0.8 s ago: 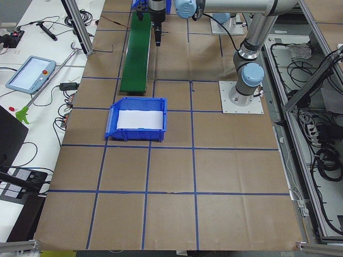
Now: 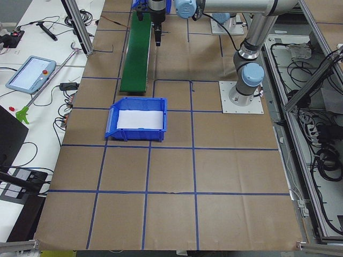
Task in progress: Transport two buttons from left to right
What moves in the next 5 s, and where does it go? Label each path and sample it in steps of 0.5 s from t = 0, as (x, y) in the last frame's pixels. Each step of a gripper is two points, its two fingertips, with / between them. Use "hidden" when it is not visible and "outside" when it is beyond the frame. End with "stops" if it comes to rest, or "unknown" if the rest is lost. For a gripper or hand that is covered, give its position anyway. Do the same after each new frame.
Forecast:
robot's right gripper: outside (154, 1)/outside (154, 1)/outside outside outside outside outside outside stops

